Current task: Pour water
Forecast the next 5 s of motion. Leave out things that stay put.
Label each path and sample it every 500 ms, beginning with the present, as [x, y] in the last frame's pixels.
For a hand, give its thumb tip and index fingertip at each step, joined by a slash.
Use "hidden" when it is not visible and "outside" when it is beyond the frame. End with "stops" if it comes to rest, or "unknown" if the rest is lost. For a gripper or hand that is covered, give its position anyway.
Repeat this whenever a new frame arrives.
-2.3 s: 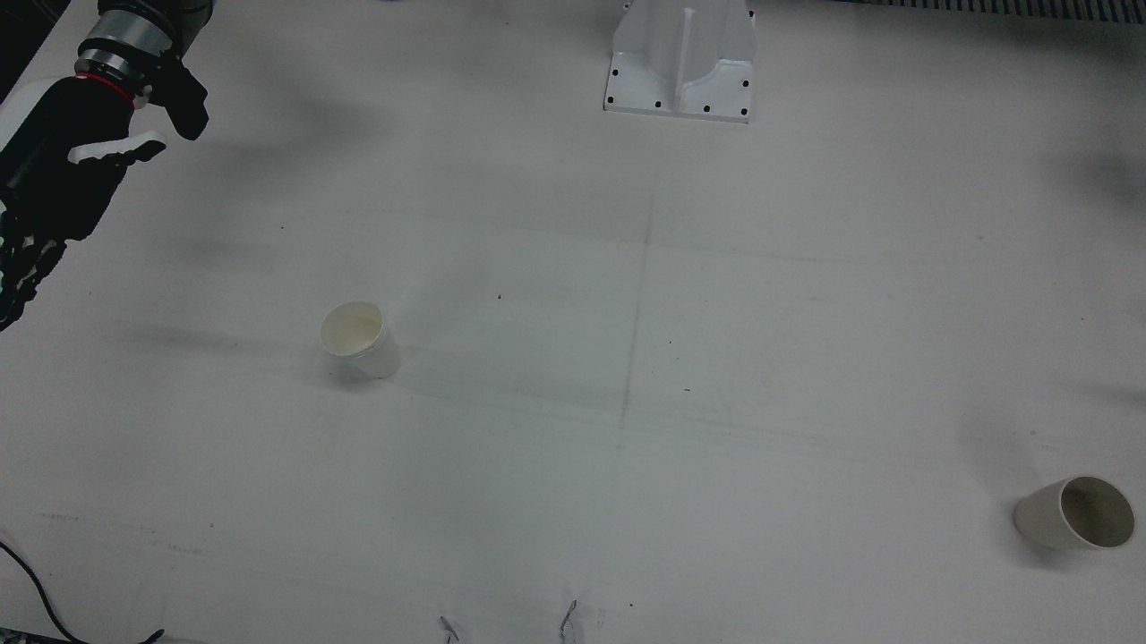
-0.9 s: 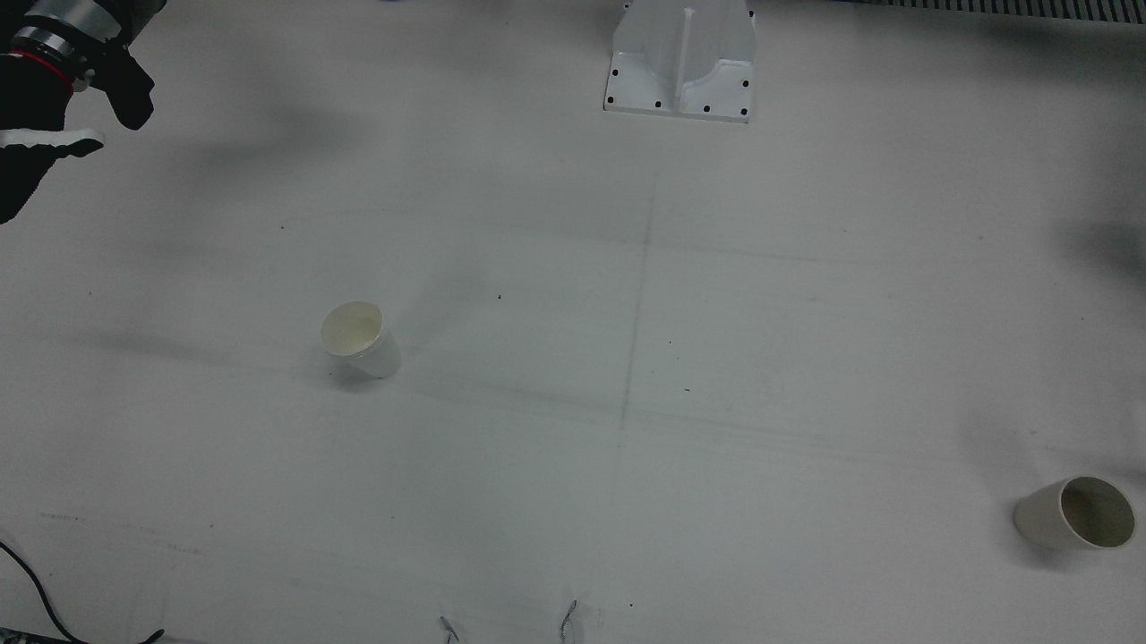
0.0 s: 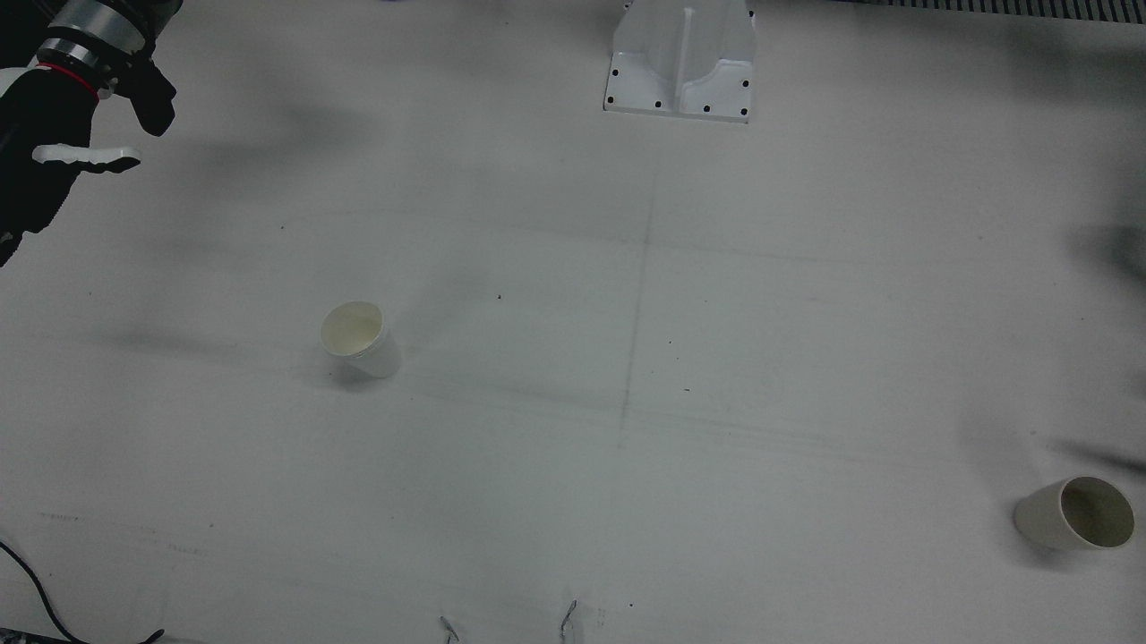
grey-beige cup: [1074, 513] [1074, 513] [1073, 513] [1072, 513] [1071, 512] [1073, 509] [1074, 506] [1082, 502] [1096, 499] [1109, 495] [1120, 484]
left robot hand: [140, 157]/[0, 261] [148, 161]/[0, 267] [146, 162]/[0, 267] [143, 164]/[0, 266] [139, 164]/[0, 263] [134, 162]/[0, 259] [128, 160]/[0, 256] [144, 182]/[8, 283] [175, 218]/[20, 331] [206, 255]/[33, 378] [283, 265]/[132, 388]
right robot hand: outside [1099, 413]/[1144, 617] [1074, 419]/[1128, 623] [1045, 425]/[1108, 629] [1026, 431]/[1090, 620] [1027, 435]/[1071, 582] [1028, 439]/[1053, 544] [1037, 443]/[1056, 529] [1051, 449]/[1074, 529] [1066, 454]/[1091, 528] [1078, 446]/[1105, 518]

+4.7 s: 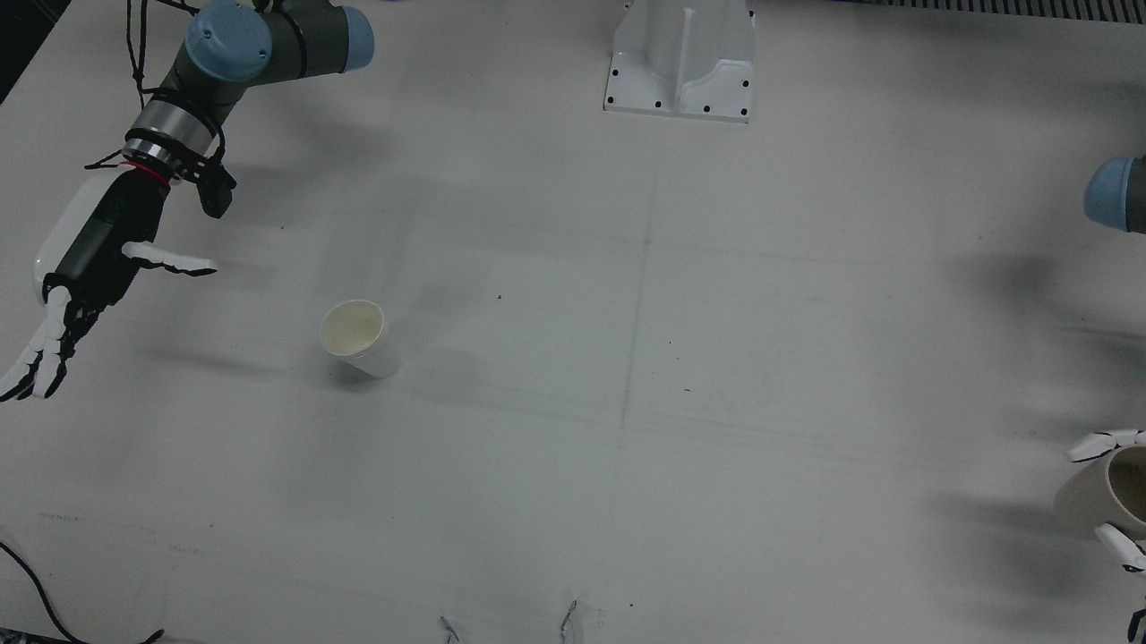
grey-beige cup: [1114, 494] [1124, 478] [1132, 468] [1137, 466] [1140, 465] [1143, 464] [1144, 464] [1144, 465] [1144, 467] [1132, 471] [1117, 477]
left robot hand: [217, 268]/[38, 395] [320, 263]/[183, 384] [378, 258]/[262, 377] [378, 261]/[259, 380] [386, 272]/[273, 388] [394, 283]/[287, 397] [401, 291]/[299, 401] [408, 298]/[311, 403] [416, 304]/[323, 406] [416, 312]/[339, 393] [415, 320]/[355, 377]
right robot hand: [1071, 456]/[1098, 528] [1082, 440]/[1109, 512] [1091, 431]/[1118, 502] [1097, 430]/[1124, 500] [1103, 428]/[1130, 498] [1109, 426]/[1136, 496] [1110, 427]/[1137, 496] [1109, 428]/[1136, 498] [1109, 429]/[1135, 499] [1095, 434]/[1121, 505] [1078, 440]/[1102, 512]

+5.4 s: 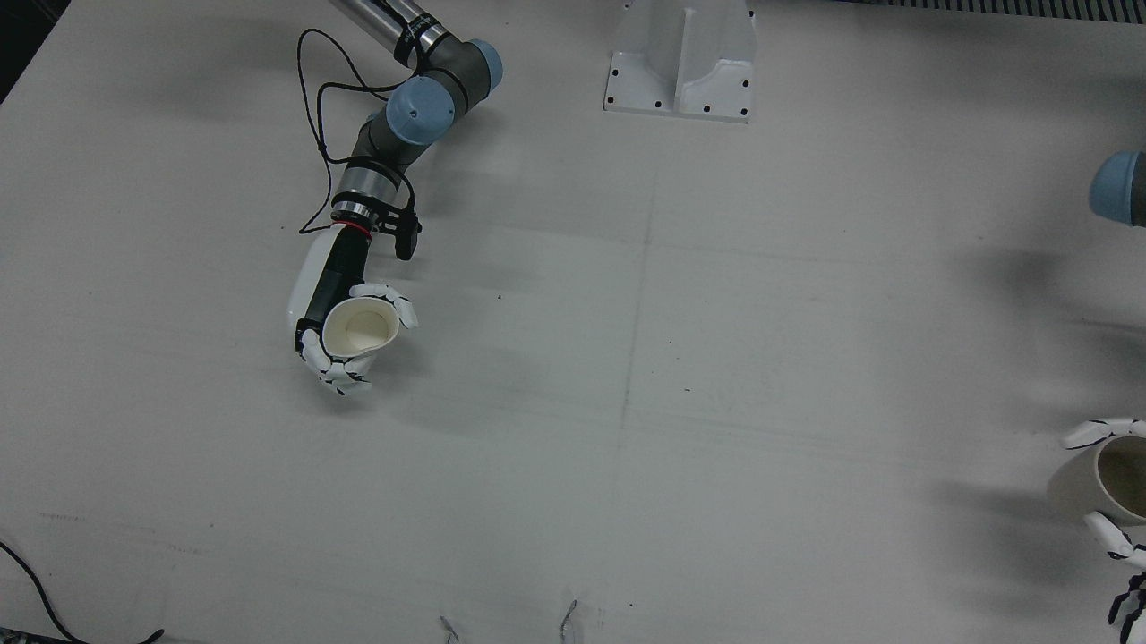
white paper cup: [364, 333] [342, 312] [321, 291] [376, 237] [497, 160] [501, 180] [505, 200] [411, 221] [253, 244] [112, 265] [117, 266]
grey-beige cup: [1107, 481] [900, 388] [693, 294] [585, 246] [584, 248] [597, 269] [611, 290] hidden hidden hidden hidden
left robot hand: [414, 326]/[367, 365] [399, 307]/[347, 351] [385, 289]/[327, 336] [412, 224]/[387, 292] [477, 127]/[513, 228] [496, 145]/[517, 245] [515, 163]/[521, 263] [444, 195]/[428, 280] [315, 235]/[271, 296] [199, 272]/[131, 311] [202, 274]/[137, 313]
right robot hand: [1065, 444]/[1089, 517] [876, 350]/[873, 417] [686, 255]/[656, 317] [592, 207]/[544, 265] [598, 208]/[542, 264] [610, 226]/[556, 286] [622, 245]/[570, 308] outside outside outside outside

